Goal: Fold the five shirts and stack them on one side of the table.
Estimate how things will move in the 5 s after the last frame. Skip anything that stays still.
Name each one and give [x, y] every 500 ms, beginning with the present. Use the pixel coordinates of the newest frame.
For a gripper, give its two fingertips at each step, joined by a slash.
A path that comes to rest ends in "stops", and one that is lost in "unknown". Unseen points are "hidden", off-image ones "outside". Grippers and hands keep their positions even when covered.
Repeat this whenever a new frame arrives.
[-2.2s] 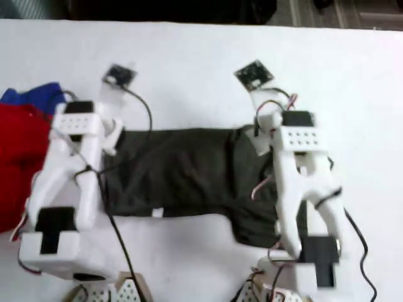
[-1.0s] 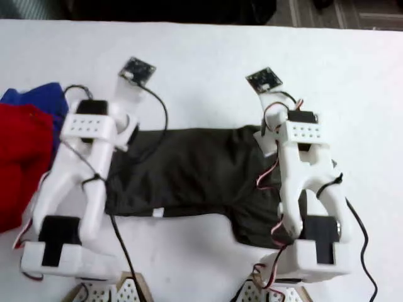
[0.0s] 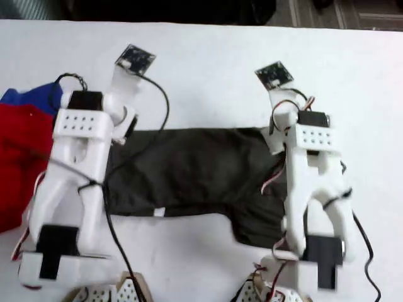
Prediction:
dark olive shirt: [210, 176] [210, 176] [210, 176] [210, 176] [210, 176] [210, 176] [210, 176] [210, 176] [210, 176] [207, 173] [204, 171]
left gripper: [116, 133]/[124, 138] [161, 156]/[167, 165] [207, 178]/[210, 191] [248, 197]/[249, 216] [275, 207]/[269, 230] [287, 212]/[278, 238] [278, 222]/[272, 244] [271, 228]/[269, 237] [273, 226]/[272, 231] [275, 191]/[276, 196] [265, 172]/[267, 176]
right gripper: [281, 149]/[287, 147] [285, 150]/[291, 149] [288, 152]/[294, 151] [289, 153]/[296, 153] [286, 152]/[292, 151] stops

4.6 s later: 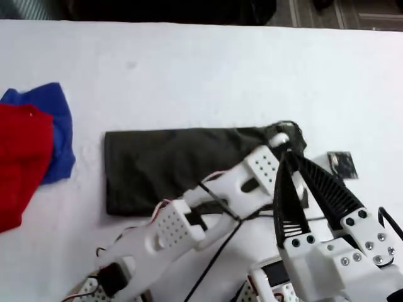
left gripper: [275, 182]/[277, 187] [262, 169]/[264, 173] [252, 159]/[255, 164] [247, 158]/[252, 165] [245, 162]/[251, 172] [243, 167]/[250, 179] [216, 153]/[224, 165] [182, 134]/[192, 145] [153, 148]/[167, 157] [124, 162]/[142, 168] [101, 175]/[123, 178]
right gripper: [283, 154]/[290, 151] [284, 155]/[290, 153] [284, 156]/[290, 154] [283, 158]/[290, 155] [282, 160]/[288, 158] [280, 162]/[287, 160] [279, 165]/[285, 162] [277, 167]/[283, 165] [274, 170]/[280, 167] [271, 172]/[277, 169] [268, 174]/[275, 171]

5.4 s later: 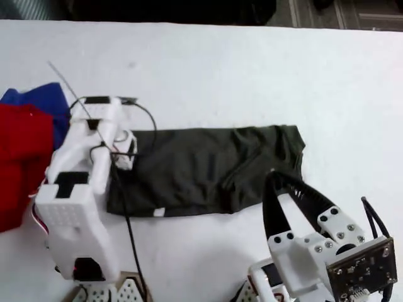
dark olive shirt: [202, 170] [192, 165] [204, 164] [215, 163] [226, 163] [236, 164] [239, 165] [241, 170] [243, 174] stops
left gripper: [120, 176]/[127, 176] [103, 158]/[108, 159] [139, 151]/[144, 153] [176, 144]/[180, 147] [211, 140]/[215, 144] [245, 137]/[249, 141] [254, 138]/[263, 148] [246, 130]/[269, 155] [207, 117]/[226, 131] [236, 157]/[242, 161] [237, 164]/[242, 168]
right gripper: [267, 174]/[273, 171] [268, 174]/[274, 171] [284, 183]/[291, 179] [300, 191]/[307, 187] [305, 194]/[312, 190] [306, 196]/[313, 191] [306, 196]/[313, 191] [305, 195]/[312, 191] [297, 191]/[304, 187] [283, 185]/[290, 181] [302, 202]/[309, 198]

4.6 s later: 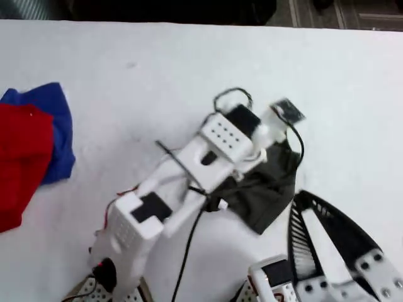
left gripper: [243, 162]/[249, 166] [235, 164]/[240, 168] [265, 179]/[268, 184] [261, 169]/[264, 173] [273, 187]/[276, 191] [269, 177]/[272, 181] [241, 188]/[245, 192] [237, 158]/[242, 162] [166, 140]/[172, 142] [77, 128]/[83, 129] [48, 128]/[55, 128]
right gripper: [295, 194]/[302, 190] [304, 204]/[311, 199] [307, 207]/[314, 203] [307, 207]/[314, 203] [304, 203]/[311, 199] [303, 202]/[310, 198] [303, 202]/[310, 198] [298, 194]/[305, 189] [283, 186]/[290, 182] [265, 179]/[272, 176] [280, 153]/[287, 152]

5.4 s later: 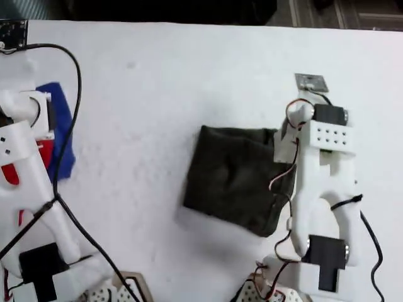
dark olive shirt: [242, 177] [242, 177] [243, 173] [244, 169] [244, 165] [244, 167] [244, 168] stops
right gripper: [286, 150]/[296, 150] [287, 149]/[298, 152] [289, 139]/[298, 140] [291, 128]/[297, 128] [288, 120]/[293, 119] [275, 124]/[291, 120] [264, 174]/[276, 171] [267, 188]/[275, 185] [273, 194]/[279, 191] [251, 200]/[256, 197] [220, 200]/[226, 197]

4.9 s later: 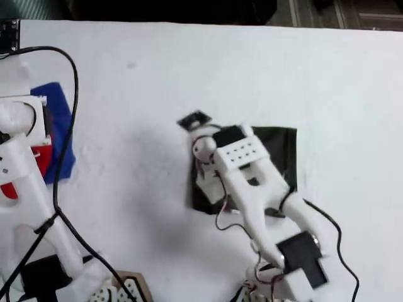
dark olive shirt: [244, 171] [244, 171] [244, 171] [244, 171] [244, 171] [244, 170] [246, 169] [249, 166] [261, 152] [271, 137] [271, 137]
right gripper: [220, 198]/[225, 194] [220, 181]/[225, 178] [217, 149]/[223, 146] [226, 154]/[231, 151] [252, 154]/[257, 152] [263, 154]/[268, 154] [263, 160]/[268, 161] [268, 163]/[274, 163] [279, 155]/[283, 152] [285, 138]/[288, 134] [286, 127]/[290, 123]

